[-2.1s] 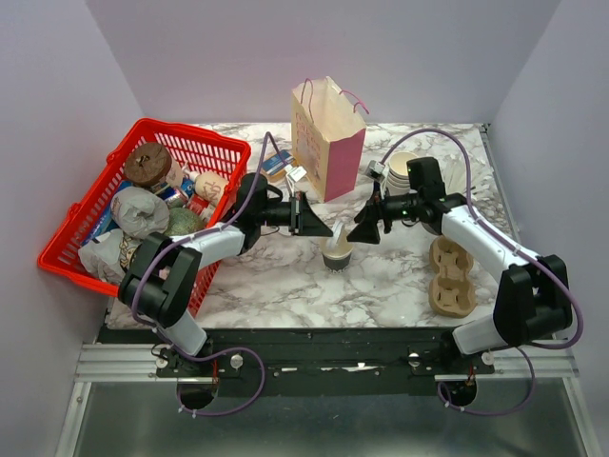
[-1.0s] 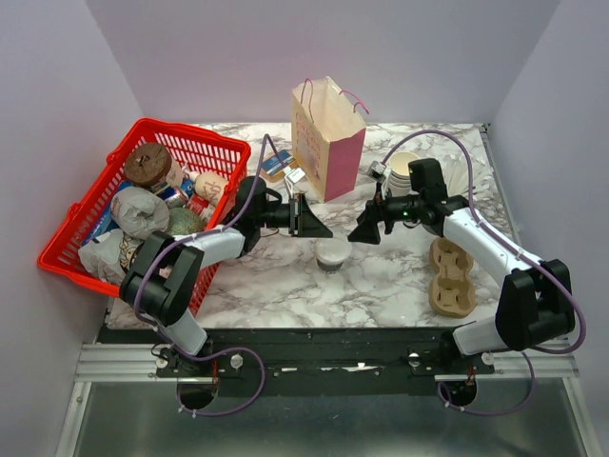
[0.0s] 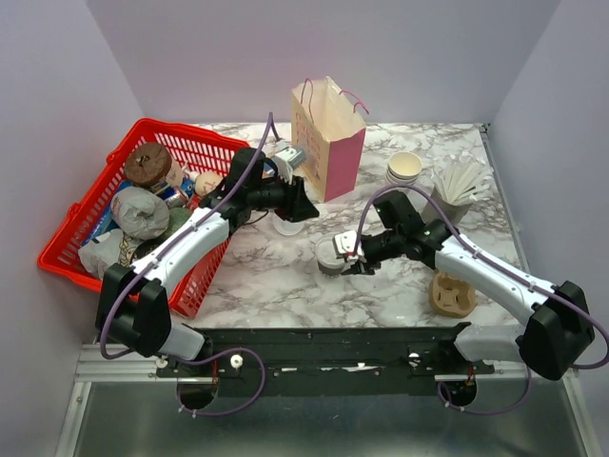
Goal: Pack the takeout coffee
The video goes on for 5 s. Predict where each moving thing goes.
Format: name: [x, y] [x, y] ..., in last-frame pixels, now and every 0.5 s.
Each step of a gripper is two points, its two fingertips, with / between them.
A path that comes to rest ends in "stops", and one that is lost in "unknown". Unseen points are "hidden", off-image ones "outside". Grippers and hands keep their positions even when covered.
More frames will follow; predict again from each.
robot's left gripper: [314, 209]/[320, 213] [306, 210]/[312, 215] [303, 213]/[310, 218] [300, 217]/[308, 233] [311, 224]/[317, 245] [327, 229]/[332, 250] [330, 232]/[334, 252] [331, 230]/[336, 250] [332, 230]/[337, 251] stops
robot's right gripper: [341, 273]/[337, 258] [341, 271]/[339, 266] [335, 255]/[335, 255] [334, 248]/[334, 248] [338, 240]/[338, 240] [339, 240]/[339, 240] [341, 238]/[341, 238] [342, 236]/[342, 237] [343, 234]/[344, 235] stops

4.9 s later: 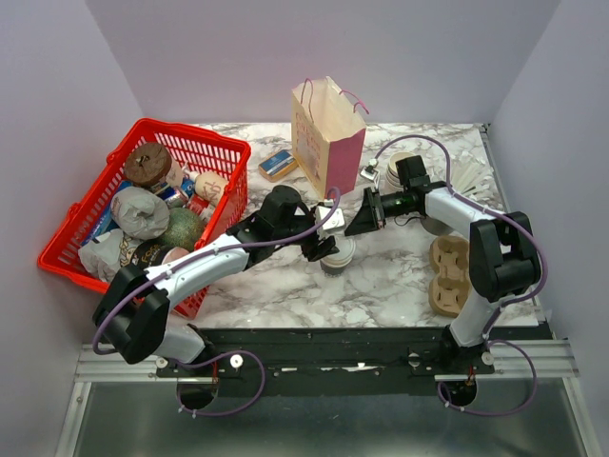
robot's left gripper: [336, 231]/[340, 251] [337, 233]/[341, 252] [336, 233]/[341, 253] [333, 231]/[339, 252] [326, 230]/[337, 249] [315, 233]/[331, 247] [312, 235]/[329, 243] [311, 244]/[327, 251] [313, 242]/[328, 247] [318, 239]/[331, 241] [317, 238]/[329, 240]
robot's right gripper: [345, 232]/[347, 233] [346, 232]/[348, 232] [347, 236]/[349, 236] [343, 239]/[345, 238] [343, 238]/[346, 237] [342, 235]/[348, 232] [343, 243]/[351, 240] [343, 249]/[351, 248] [342, 251]/[349, 252] [340, 248]/[346, 251] [339, 245]/[343, 249]

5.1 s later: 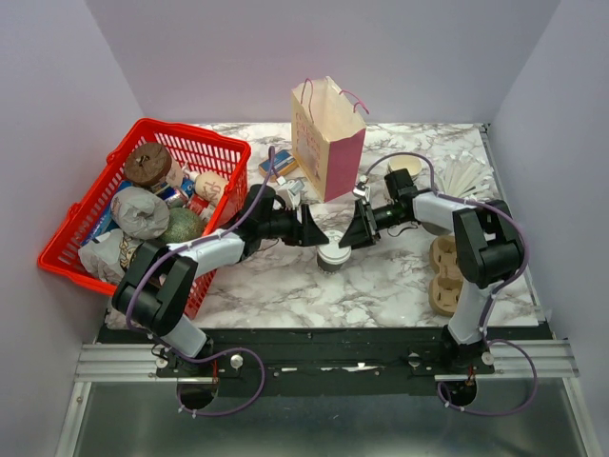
dark paper coffee cup: [332, 254] [331, 255] [330, 257] [329, 258] [325, 260] [324, 262] [321, 263] stops
white plastic cup lid: [334, 246] [332, 247] [331, 248] [329, 250] [326, 252] [324, 254] [321, 256] stops
robot's right gripper: [339, 246]/[343, 250] [337, 247]/[341, 250] [336, 256]/[340, 253] [334, 257]/[339, 254] [330, 262]/[335, 254] [330, 259]/[334, 249] [328, 246]/[333, 242] [326, 247]/[331, 249] [326, 248]/[330, 251] [326, 247]/[330, 250] [328, 245]/[335, 244]

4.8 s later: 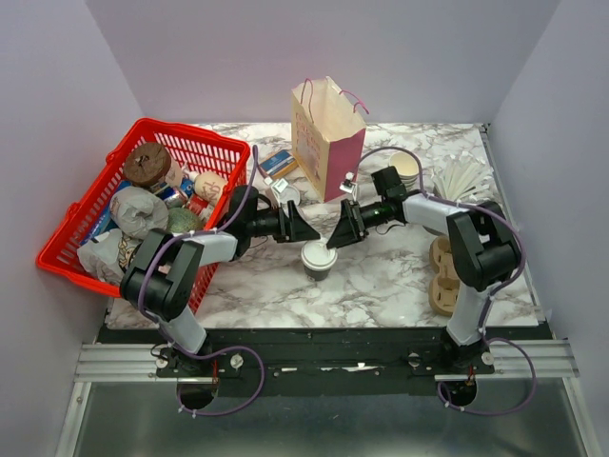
dark paper coffee cup: [319, 262] [317, 264] [317, 265] [317, 265] [317, 265] [317, 265] [317, 265] [300, 261] [283, 256] [268, 251] [263, 248]
white plastic cup lid: [319, 254] [316, 256] [316, 257] [317, 257] [317, 257] [317, 257] [317, 257] [300, 253] [283, 248] [267, 243] [261, 240]
robot's left gripper: [309, 235]/[319, 234] [310, 222]/[322, 226] [308, 218]/[322, 231] [311, 229]/[321, 258] [314, 236]/[323, 264] [317, 235]/[326, 263] [320, 242]/[328, 270] [317, 242]/[325, 270] [288, 237]/[298, 262] [262, 228]/[276, 251] [253, 223]/[270, 247]
robot's right gripper: [327, 246]/[333, 247] [330, 241]/[337, 235] [336, 235]/[344, 222] [359, 200]/[381, 180] [372, 202]/[397, 187] [375, 203]/[399, 188] [376, 204]/[400, 190] [375, 206]/[399, 192] stops

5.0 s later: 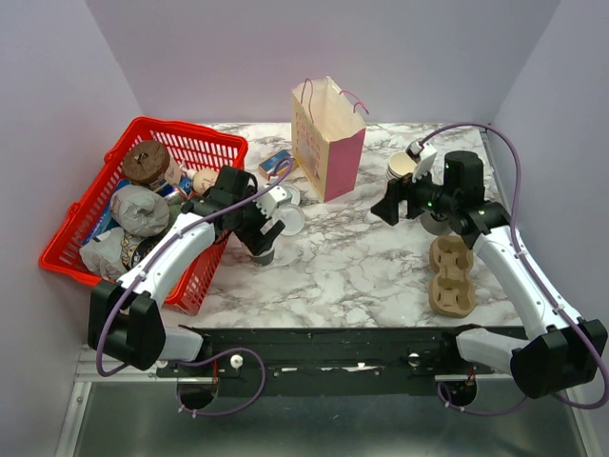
brown cardboard cup carrier: [452, 276] [452, 276] [452, 276] [452, 276] [452, 276] [452, 276] [452, 276] [455, 268] [437, 263] [409, 258] [385, 248]
robot's left gripper: [253, 223]/[270, 247] [271, 184]/[289, 211] [290, 175]/[308, 203] [289, 172]/[308, 199] [290, 173]/[309, 200] [291, 172]/[311, 198] [291, 173]/[311, 199] [291, 173]/[311, 198] [292, 162]/[313, 187] [288, 153]/[310, 179] [280, 151]/[303, 177]
robot's right gripper: [373, 208]/[396, 194] [408, 230]/[435, 210] [448, 264]/[469, 256] [444, 274]/[464, 270] [443, 271]/[461, 269] [445, 272]/[462, 270] [448, 273]/[459, 271] [453, 267]/[464, 265] [439, 264]/[448, 260] [406, 259]/[412, 252] [383, 248]/[390, 243]

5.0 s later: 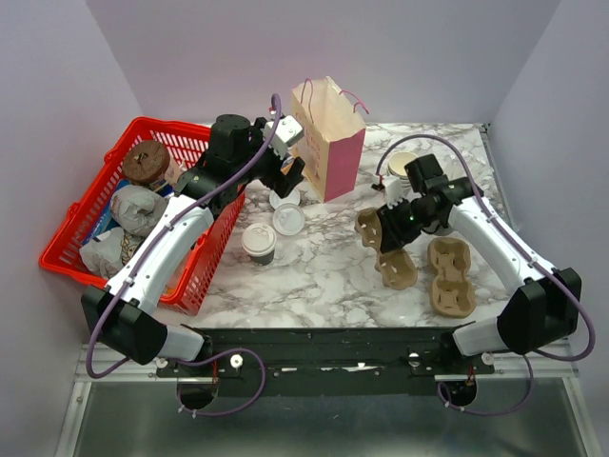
brown cardboard cup carrier: [385, 248] [403, 268] [408, 268] stops
pink and cream paper bag: [328, 141] [328, 141] [328, 141] [328, 141] [328, 141] [346, 141] [355, 155] [334, 193] [331, 203] [342, 194] [335, 207]
robot's left gripper: [280, 151]/[303, 177] [276, 147]/[300, 173] [273, 146]/[297, 172] [253, 142]/[280, 167] [245, 149]/[273, 173] [245, 150]/[272, 174] [243, 139]/[271, 162] [267, 81]/[289, 119] [309, 141]/[311, 177] [318, 153]/[320, 187] [329, 154]/[330, 184]
robot's right gripper: [383, 248]/[390, 244] [399, 267]/[407, 264] [387, 247]/[408, 237] [350, 157]/[364, 135] [316, 152]/[325, 136] [329, 145]/[329, 145] [354, 183]/[354, 183] [355, 230]/[354, 228] [359, 230]/[359, 229] [365, 229]/[365, 228] [365, 231]/[365, 231]

